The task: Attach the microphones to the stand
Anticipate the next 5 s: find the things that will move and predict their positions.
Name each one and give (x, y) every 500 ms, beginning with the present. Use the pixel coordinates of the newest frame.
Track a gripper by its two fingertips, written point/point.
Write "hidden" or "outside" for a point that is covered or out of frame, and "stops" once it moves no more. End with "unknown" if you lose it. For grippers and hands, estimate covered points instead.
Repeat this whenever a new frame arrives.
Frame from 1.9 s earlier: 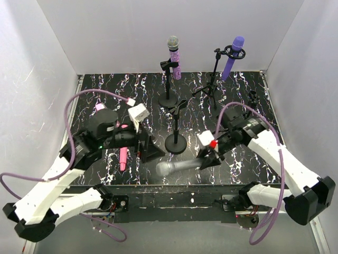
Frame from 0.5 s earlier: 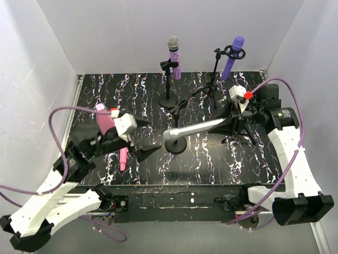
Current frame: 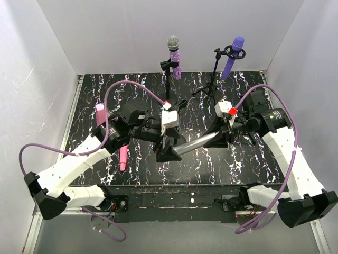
silver microphone: (192, 146) (193, 147) (184, 159) (182, 164) (184, 160) (191, 141) (195, 107) (196, 89) (194, 86) (186, 96) (183, 102)
robot's left gripper: (181, 139)/(182, 159) (187, 153)/(188, 161) (182, 165)/(183, 169) (180, 170)/(182, 173) (177, 156)/(183, 166) (141, 118)/(155, 137) (158, 115)/(172, 133) (165, 103)/(180, 120) (174, 104)/(183, 116) (174, 107)/(176, 111) (175, 110)/(177, 115)
robot's right gripper: (203, 146)/(201, 138) (202, 148)/(200, 141) (202, 161)/(199, 154) (201, 170)/(198, 161) (201, 170)/(198, 163) (210, 144)/(209, 136) (213, 112)/(213, 105) (208, 104)/(208, 98) (206, 104)/(207, 98) (198, 112)/(198, 106) (185, 125)/(183, 119)

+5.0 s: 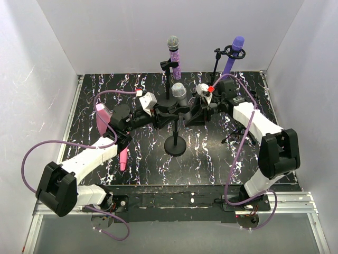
silver microphone: (183, 103) (186, 108) (186, 110) (186, 111) (186, 110) (179, 98) (151, 68) (149, 68) (146, 69) stops
black round-base microphone stand: (175, 133) (176, 135) (176, 136) (176, 136) (176, 135) (170, 126) (148, 98) stops
robot's left gripper: (175, 110)/(177, 115) (173, 108)/(179, 121) (165, 108)/(174, 125) (164, 123)/(172, 139) (177, 123)/(181, 131) (175, 119)/(175, 120) (150, 89)/(151, 90) (140, 84)/(154, 91) (125, 94)/(141, 99) (136, 118)/(147, 120) (143, 127)/(153, 128)
robot's right gripper: (185, 125)/(183, 119) (184, 129)/(182, 123) (188, 128)/(188, 114) (197, 135)/(197, 118) (204, 142)/(204, 125) (207, 141)/(208, 124) (209, 141)/(210, 124) (210, 141)/(212, 124) (217, 141)/(221, 124) (221, 142)/(228, 126) (222, 141)/(229, 126)

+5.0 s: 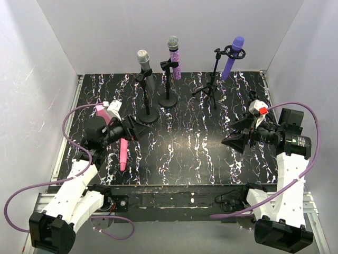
small black tripod microphone stand: (245, 121) (245, 121) (245, 121) (245, 121) (245, 121) (245, 121) (245, 121) (245, 121) (237, 124) (224, 129) (192, 139)
robot's left gripper: (144, 127)/(153, 129) (170, 142)/(180, 148) (188, 147)/(198, 157) (200, 148)/(209, 159) (205, 147)/(214, 159) (211, 145)/(219, 158) (222, 140)/(229, 154) (238, 119)/(248, 133) (248, 104)/(257, 113) (242, 115)/(243, 116) (197, 129)/(197, 130)
robot's right gripper: (222, 141)/(229, 126) (223, 140)/(229, 126) (223, 139)/(229, 126) (224, 137)/(230, 122) (224, 135)/(231, 120) (226, 131)/(233, 115) (232, 114)/(243, 101) (237, 101)/(250, 93) (239, 100)/(253, 93) (240, 102)/(252, 96) (237, 109)/(248, 101)

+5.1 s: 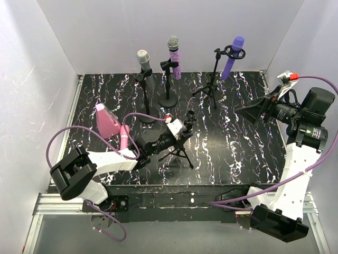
small black tripod microphone stand: (182, 142) (173, 144) stops
pink microphone: (124, 147) (124, 147) (124, 147) (124, 147) (124, 147) (124, 147) (124, 147) (124, 147) (125, 147) (128, 145) (132, 140)
robot's left gripper: (192, 133)/(193, 134) (178, 130)/(185, 138) (161, 135)/(175, 146) (148, 141)/(165, 146) (134, 141)/(152, 141) (124, 142)/(142, 140) (118, 142)/(136, 139) (116, 144)/(134, 139) (120, 153)/(134, 148) (128, 153)/(133, 150) (133, 145)/(138, 143)
robot's right gripper: (236, 110)/(247, 102) (234, 113)/(245, 106) (233, 116)/(243, 107) (232, 119)/(241, 110) (232, 120)/(240, 112) stops

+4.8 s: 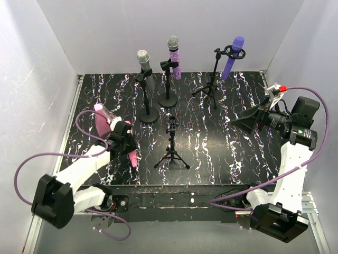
pink microphone: (130, 143) (136, 134) (143, 126) (152, 117) (161, 109) (180, 112) (189, 104) (199, 101) (201, 99) (179, 89) (173, 90)
robot's left gripper: (131, 149)/(135, 146) (137, 139)/(141, 139) (146, 133)/(149, 135) (154, 122)/(156, 125) (162, 116)/(164, 119) (180, 119)/(182, 123) (191, 111)/(194, 115) (202, 110)/(205, 114) (191, 107)/(200, 118) (150, 125)/(165, 135) (143, 135)/(159, 143)
robot's right gripper: (231, 121)/(239, 113) (231, 122)/(239, 113) (225, 126)/(232, 115) (219, 129)/(223, 117) (210, 132)/(210, 118) (206, 122)/(206, 110) (202, 107)/(202, 99) (191, 105)/(192, 101) (191, 103)/(191, 99) (169, 94)/(170, 88) (164, 95)/(166, 89)

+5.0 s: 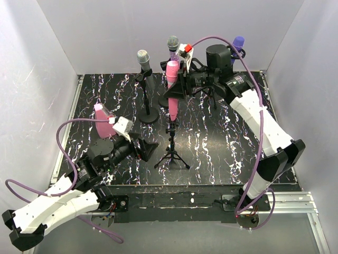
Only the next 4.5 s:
pink microphone: (173, 91) (173, 97) (174, 99) (172, 98) (168, 95) (171, 96) stops
robot's left gripper: (143, 135)/(159, 143) (145, 137)/(160, 145) (143, 138)/(159, 146) (141, 138)/(156, 146) (139, 138)/(154, 146) (136, 139)/(152, 147) (136, 138)/(151, 146) (129, 137)/(146, 138) (109, 128)/(126, 124) (105, 126)/(123, 123)
robot's right gripper: (164, 96)/(166, 90) (165, 105)/(166, 98) (165, 107)/(166, 100) (164, 108)/(165, 101) (167, 125)/(170, 114) (182, 128)/(183, 114) (195, 131)/(197, 117) (225, 127)/(236, 117) (244, 123)/(262, 125) (246, 117)/(264, 121)

